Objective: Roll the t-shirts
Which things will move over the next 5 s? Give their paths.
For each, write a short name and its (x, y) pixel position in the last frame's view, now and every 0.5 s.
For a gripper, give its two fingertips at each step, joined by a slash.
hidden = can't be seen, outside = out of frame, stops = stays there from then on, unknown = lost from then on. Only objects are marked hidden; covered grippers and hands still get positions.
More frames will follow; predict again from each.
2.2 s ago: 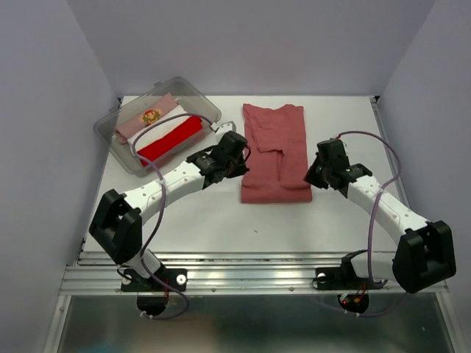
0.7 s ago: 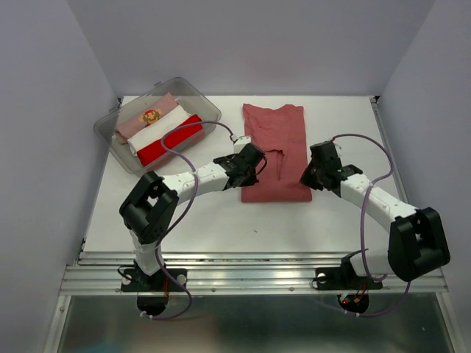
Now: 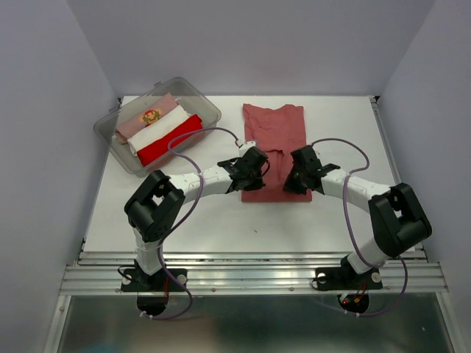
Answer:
dusty red t-shirt: (276, 154) (276, 154) (276, 154) (276, 154) (276, 154) (276, 154) (276, 154) (277, 157) (277, 161) (279, 169) (280, 167)
robot's left gripper: (260, 185)/(260, 185) (252, 182)/(252, 182) (245, 182)/(245, 182) (242, 175)/(242, 175) (231, 199)/(243, 197) (236, 204)/(244, 200) (240, 203)/(246, 200) (245, 199)/(245, 199) (243, 204)/(243, 204) stops
robot's right gripper: (285, 188)/(285, 188) (303, 181)/(303, 181) (308, 183)/(308, 183) (312, 176)/(319, 179) (308, 193)/(321, 200) (310, 199)/(318, 205) (308, 197)/(311, 199) (309, 199)/(309, 199) (310, 205)/(310, 205) (312, 216)/(312, 216) (313, 208)/(313, 208)

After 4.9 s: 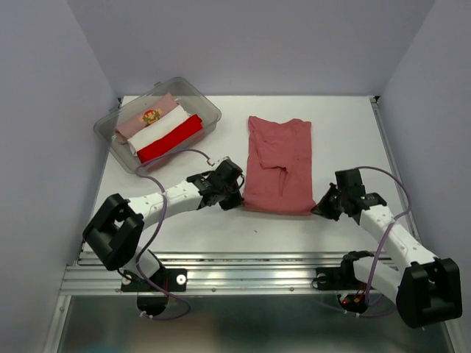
robot's left gripper: (243, 204)/(243, 204) (243, 195)/(243, 195) (246, 186)/(246, 186) (242, 186)/(245, 184) (246, 170)/(246, 170) (256, 185)/(256, 185) (256, 180)/(256, 180) (252, 179)/(252, 179) (259, 181)/(259, 181) (250, 186)/(250, 186) (242, 179)/(242, 179)
robot's right gripper: (313, 210)/(313, 210) (314, 201)/(314, 201) (314, 192)/(314, 192) (312, 181)/(317, 184) (312, 177)/(312, 177) (305, 188)/(305, 188) (301, 172)/(301, 172) (279, 187)/(279, 187) (295, 173)/(295, 173) (302, 189)/(302, 189) (306, 185)/(306, 185)

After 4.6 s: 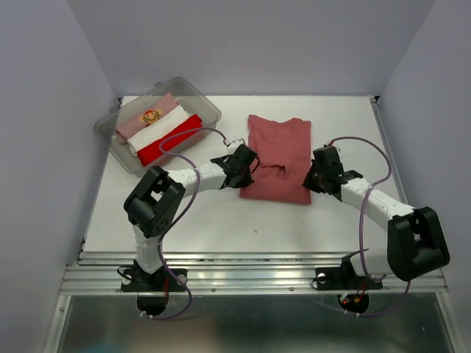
robot's left gripper: (247, 182)/(247, 182) (243, 181)/(243, 181) (237, 172)/(238, 172) (230, 199)/(242, 195) (239, 198)/(246, 196) (244, 196)/(244, 196) (243, 198)/(243, 198) (240, 205)/(240, 205) (243, 193)/(243, 193) (242, 185)/(242, 185) (242, 174)/(242, 174)
robot's right gripper: (305, 183)/(305, 183) (305, 188)/(305, 188) (315, 174)/(320, 177) (306, 204)/(315, 210) (307, 202)/(313, 206) (309, 204)/(309, 204) (308, 204)/(308, 204) (309, 207)/(309, 207) (311, 198)/(311, 198) (310, 188)/(310, 188) (308, 179)/(308, 179)

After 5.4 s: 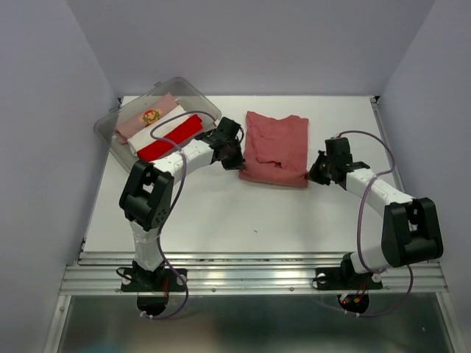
dusty red t-shirt: (275, 151) (273, 160) (271, 173) (270, 176) (270, 176) (270, 176) (269, 177) (266, 180) stops
robot's left gripper: (244, 168)/(244, 168) (238, 194)/(238, 194) (241, 217)/(241, 217) (234, 202)/(234, 202) (246, 204)/(246, 204) (248, 199)/(248, 199) (250, 204)/(250, 204) (241, 206)/(241, 206) (230, 192)/(238, 191) (220, 222)/(232, 216) (227, 223)/(235, 218)
robot's right gripper: (307, 176)/(307, 176) (304, 198)/(304, 198) (305, 213)/(307, 215) (304, 194)/(304, 195) (278, 200)/(278, 200) (293, 187)/(293, 187) (297, 200)/(297, 200) (292, 206)/(292, 206) (298, 208)/(306, 213) (295, 219)/(303, 227) (297, 221)/(300, 224)

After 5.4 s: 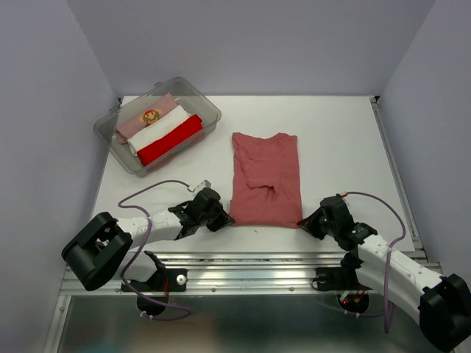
dusty red t-shirt: (266, 182) (267, 180) (267, 177) (266, 174) (266, 172) (266, 178) (267, 174) (268, 167) (269, 173) stops
robot's left gripper: (232, 221)/(232, 221) (234, 218)/(234, 218) (231, 212)/(231, 212) (231, 203)/(231, 203) (230, 200)/(230, 200) (230, 212)/(230, 212) (231, 203)/(231, 203) (234, 193)/(234, 193) (231, 208)/(231, 208) (214, 200)/(230, 194) (214, 194)/(215, 194)
robot's right gripper: (299, 223)/(299, 223) (300, 220)/(300, 220) (300, 213)/(300, 213) (298, 204)/(298, 204) (297, 206)/(297, 206) (297, 216)/(297, 216) (296, 203)/(296, 203) (301, 194)/(301, 194) (295, 213)/(301, 217) (293, 189)/(294, 189) (290, 193)/(290, 193)

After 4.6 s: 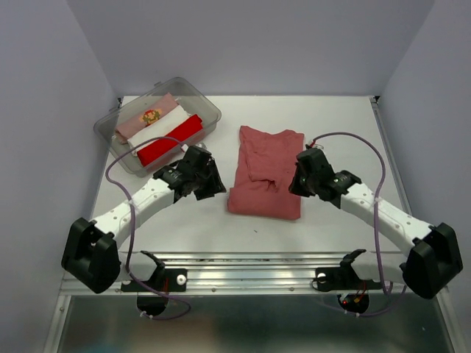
dusty red t-shirt: (268, 174) (268, 174) (266, 185) (266, 185) (266, 185) (267, 185) (267, 185) (266, 185) (264, 186) stops
robot's left gripper: (214, 194)/(225, 190) (215, 197)/(215, 197) (220, 210)/(220, 210) (186, 167)/(186, 167) (173, 177)/(173, 177) (177, 178)/(177, 178) (178, 198)/(188, 190) (198, 212)/(214, 199) (207, 217)/(220, 201) (215, 212)/(220, 205) (217, 206)/(218, 204)
robot's right gripper: (291, 187)/(291, 187) (290, 193)/(290, 193) (281, 211)/(281, 211) (250, 210)/(264, 200) (247, 227)/(257, 209) (250, 226)/(258, 209) (255, 216)/(256, 215) (249, 219)/(250, 218) (242, 220)/(243, 219) (240, 220)/(241, 219) (234, 225)/(248, 209)

